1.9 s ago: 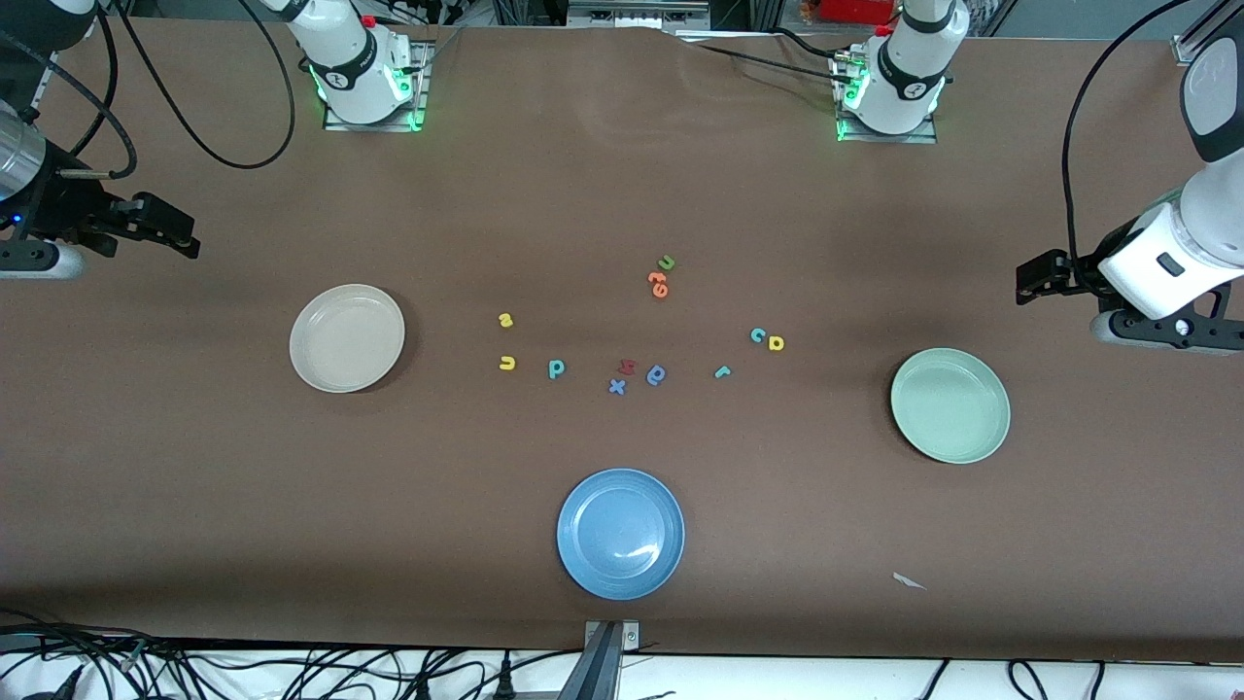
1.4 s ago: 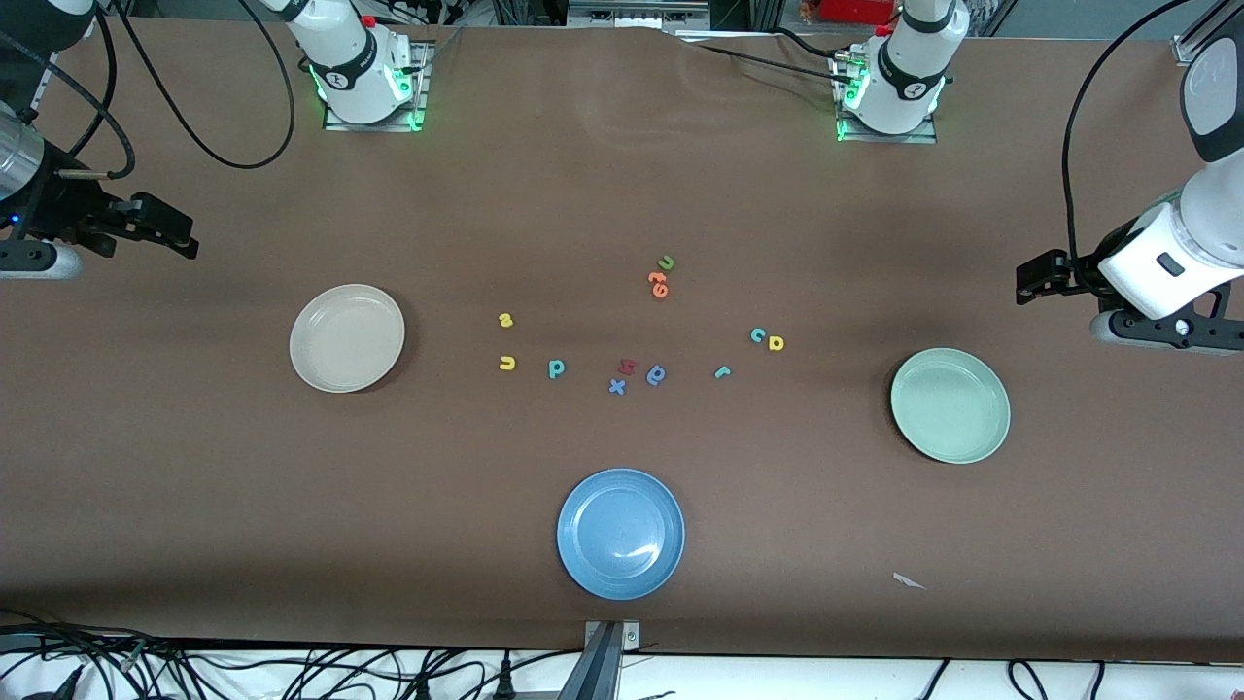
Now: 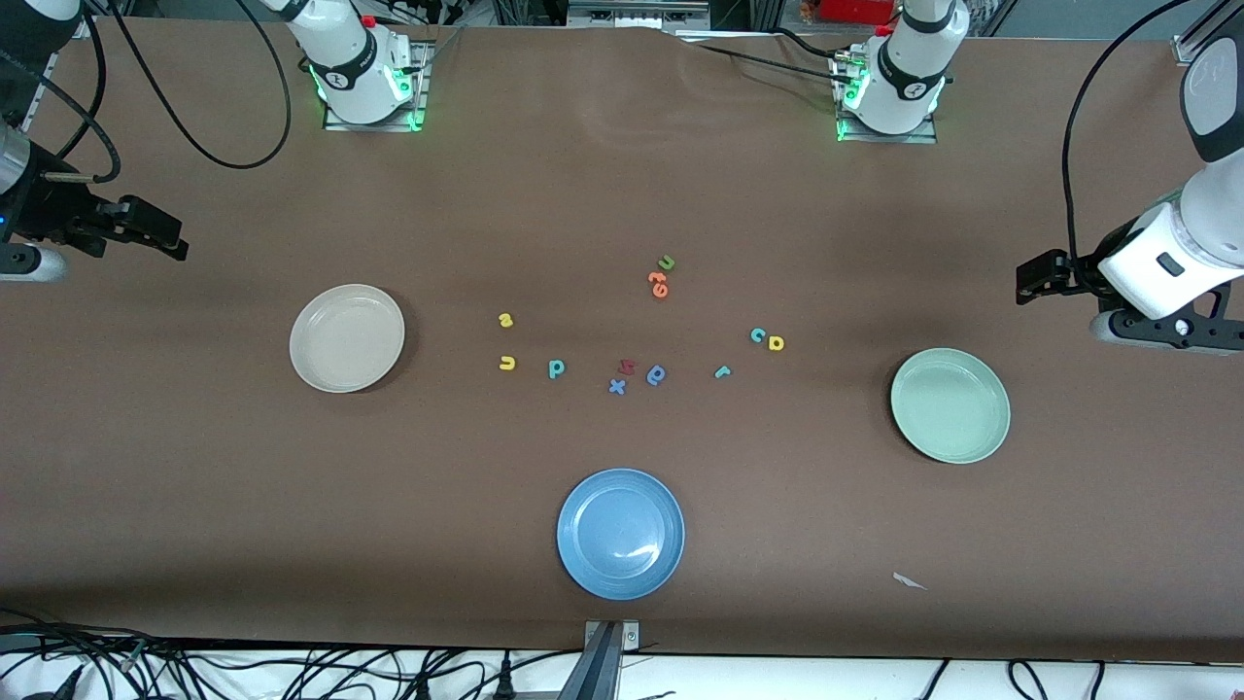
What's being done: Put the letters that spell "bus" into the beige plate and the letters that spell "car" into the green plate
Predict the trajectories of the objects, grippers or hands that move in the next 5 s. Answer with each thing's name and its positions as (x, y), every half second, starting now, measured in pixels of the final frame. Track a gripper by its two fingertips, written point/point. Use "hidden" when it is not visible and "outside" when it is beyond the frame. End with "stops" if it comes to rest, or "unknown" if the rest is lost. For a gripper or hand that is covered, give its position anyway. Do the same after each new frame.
robot's left gripper: (1020, 296)/(1095, 304) (1020, 296)/(1096, 304) (1020, 296)/(1096, 304) (1020, 296)/(1096, 304) (1020, 296)/(1096, 304) (1020, 296)/(1096, 304) (1020, 296)/(1096, 304) (1023, 297)/(1099, 304) (1026, 297)/(1102, 304) (1022, 300)/(1096, 306) (935, 343)/(997, 333)
robot's right gripper: (107, 251)/(182, 254) (109, 251)/(185, 253) (109, 251)/(185, 253) (111, 251)/(186, 253) (111, 251)/(186, 253) (111, 251)/(186, 253) (111, 251)/(186, 253) (111, 251)/(186, 253) (114, 248)/(189, 250) (204, 241)/(274, 236) (345, 302)/(405, 299)

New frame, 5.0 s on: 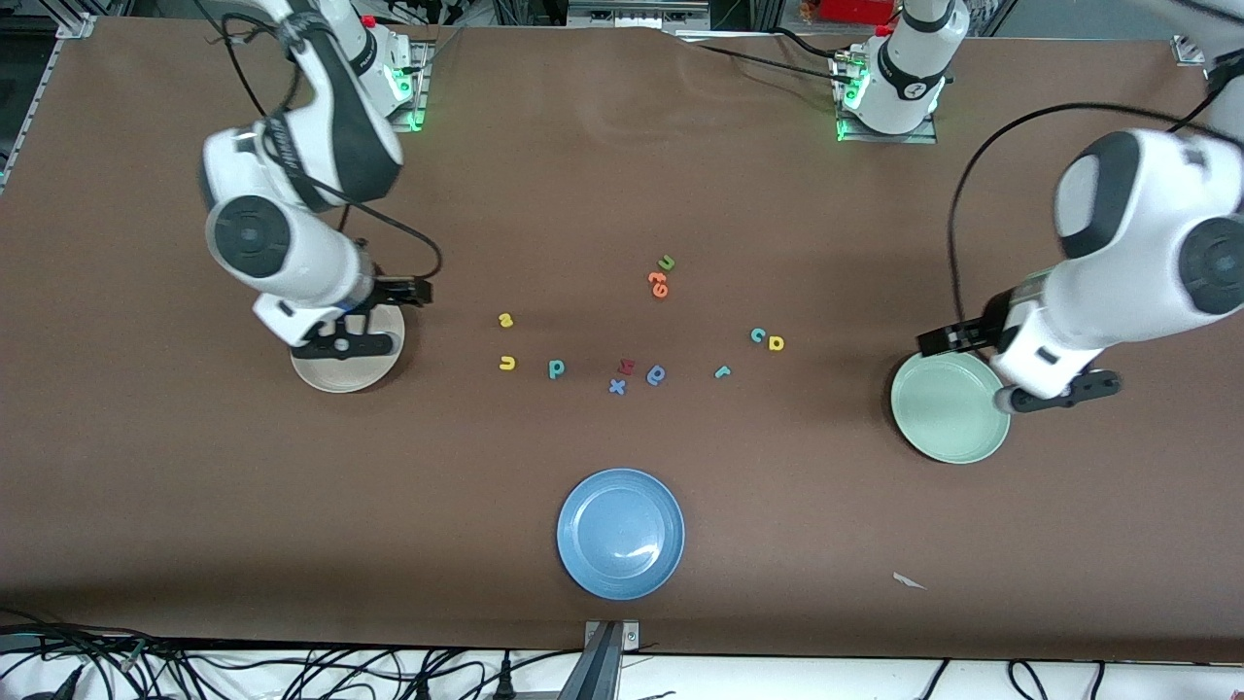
yellow letter s: (505, 319) (505, 319) (505, 319) (505, 319) (505, 319) (505, 319) hidden hidden hidden hidden (363, 342)
robot's left gripper: (925, 346)/(986, 335) (836, 375)/(884, 347) (792, 378)/(822, 340) (757, 372)/(779, 331) (764, 363)/(784, 322) (764, 360)/(780, 325) (764, 358)/(774, 332) (765, 357)/(773, 337) (765, 355)/(772, 340) (766, 355)/(772, 342) (783, 362)/(793, 350)
robot's right gripper: (354, 304)/(414, 301) (451, 317)/(493, 320) (475, 323)/(509, 326) (484, 319)/(516, 322) (493, 323)/(512, 325) (494, 328)/(507, 329) (411, 344)/(426, 344) (358, 345)/(372, 344) (340, 346)/(383, 345) (393, 357)/(446, 360) (475, 363)/(517, 371)

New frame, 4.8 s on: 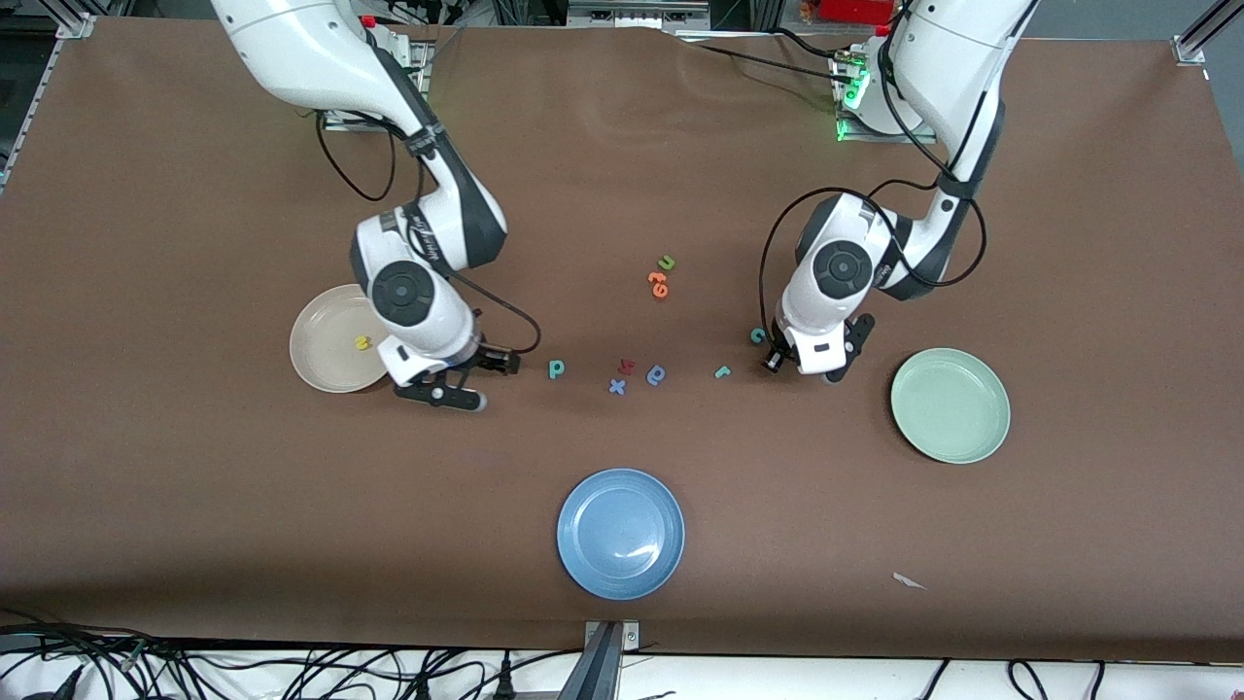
robot's left gripper: (771, 357)/(779, 344) (831, 374)/(845, 367) (926, 403)/(944, 401) (902, 412)/(950, 415) (806, 385)/(858, 387) (764, 344)/(813, 347) (740, 327)/(784, 329) (740, 329)/(775, 330) (743, 333)/(769, 333) stops
robot's right gripper: (454, 361)/(502, 370) (487, 364)/(527, 372) (502, 373)/(518, 376) (480, 372)/(485, 372) (444, 367)/(449, 367) (356, 344)/(362, 343) (347, 320)/(356, 320) (365, 338)/(411, 342) (457, 356)/(508, 371) (513, 369)/(559, 379) (542, 369)/(579, 376)

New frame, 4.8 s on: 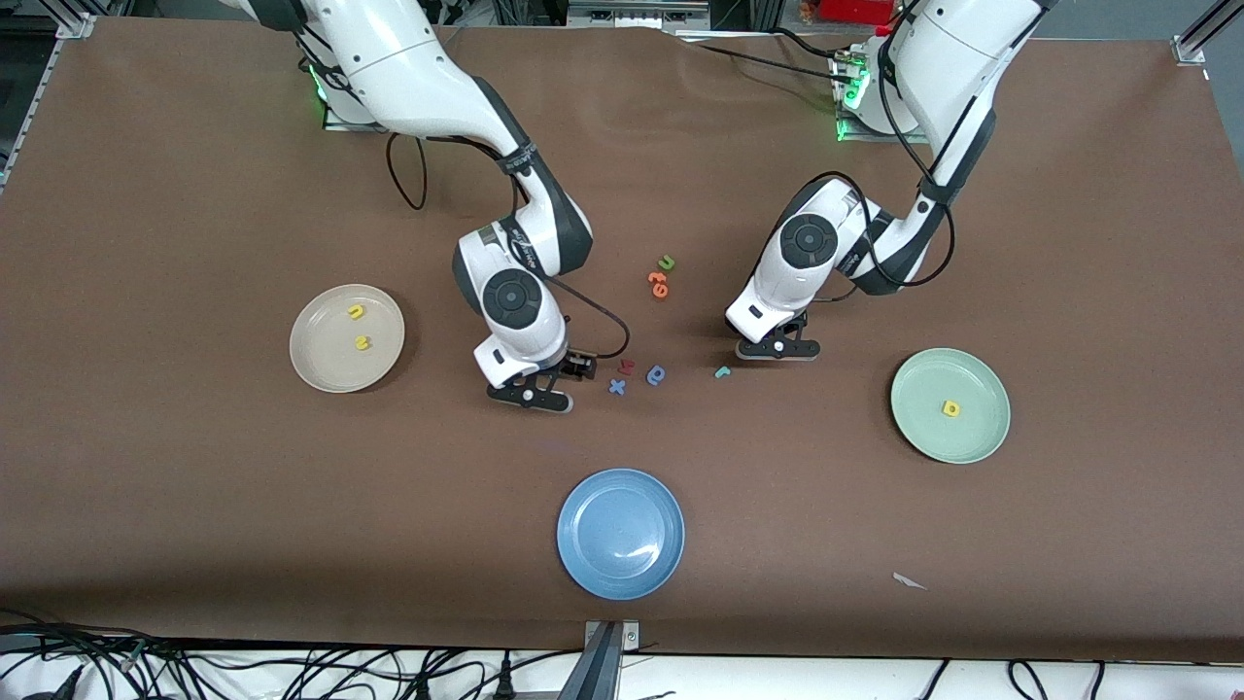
robot's left gripper: (747, 334)/(762, 334) (767, 345)/(781, 346) (867, 383)/(883, 384) (943, 397)/(963, 400) (863, 400)/(915, 403) (755, 380)/(806, 374) (711, 372)/(757, 361) (704, 374)/(744, 364) (706, 372)/(732, 365) stops
robot's right gripper: (535, 368)/(577, 376) (548, 372)/(573, 377) (545, 375)/(559, 377) (448, 370)/(463, 370) (338, 345)/(352, 344) (319, 343)/(353, 339) (298, 351)/(355, 342) (260, 326)/(325, 320) (139, 268)/(211, 264) (109, 241)/(187, 236) (99, 247)/(177, 247)

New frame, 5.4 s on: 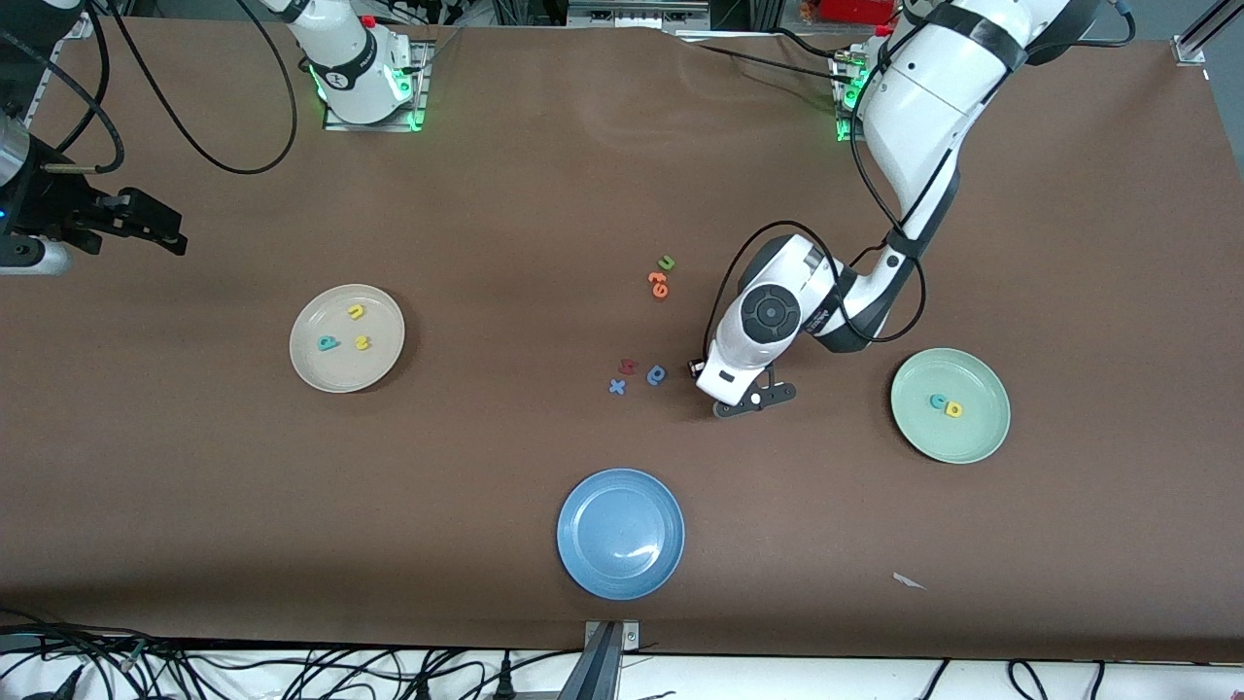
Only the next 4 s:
robot's left gripper: (711, 371)/(727, 367) (711, 372)/(727, 367) (754, 397)/(770, 394) (871, 410)/(889, 410) (909, 397)/(935, 400) (918, 407)/(974, 413) (950, 392)/(1012, 398) (996, 311)/(1067, 314) (1020, 259)/(1098, 262)

